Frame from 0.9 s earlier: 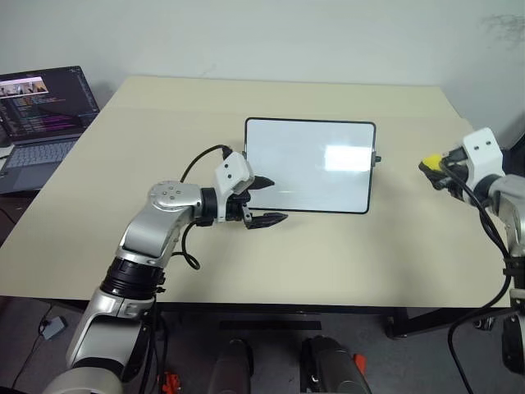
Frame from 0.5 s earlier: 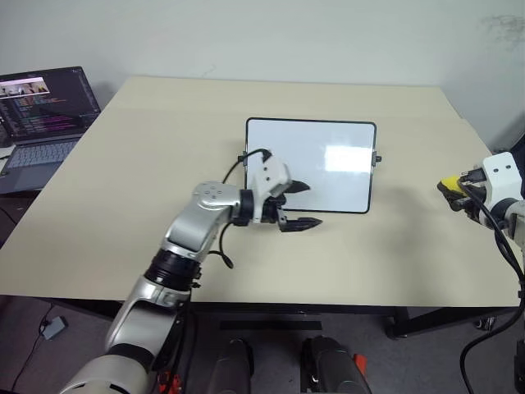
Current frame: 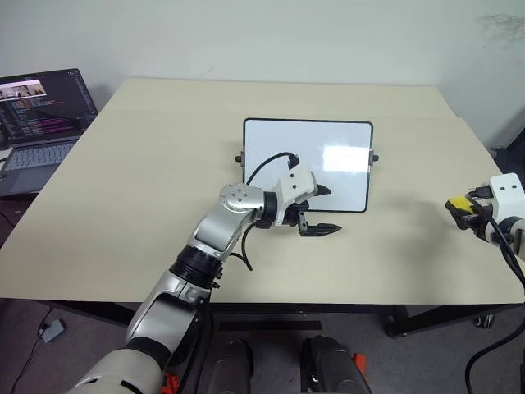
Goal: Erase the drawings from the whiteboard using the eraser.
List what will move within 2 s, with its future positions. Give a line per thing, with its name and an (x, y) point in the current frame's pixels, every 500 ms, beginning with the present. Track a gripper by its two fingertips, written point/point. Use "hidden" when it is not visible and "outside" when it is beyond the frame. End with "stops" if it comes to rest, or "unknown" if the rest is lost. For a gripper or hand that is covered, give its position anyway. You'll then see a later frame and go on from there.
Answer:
yellow and black eraser: (461, 208) (459, 217) (461, 223) (461, 223) hidden
left gripper: (331, 192)/(342, 227) (331, 196)/(341, 231) (328, 196)/(338, 231) (270, 153)/(292, 181) (181, 135)/(217, 144)
right gripper: (445, 204)/(463, 198) (445, 211)/(463, 206) (438, 205)/(472, 185) (402, 165)/(439, 154) (383, 171)/(422, 167)

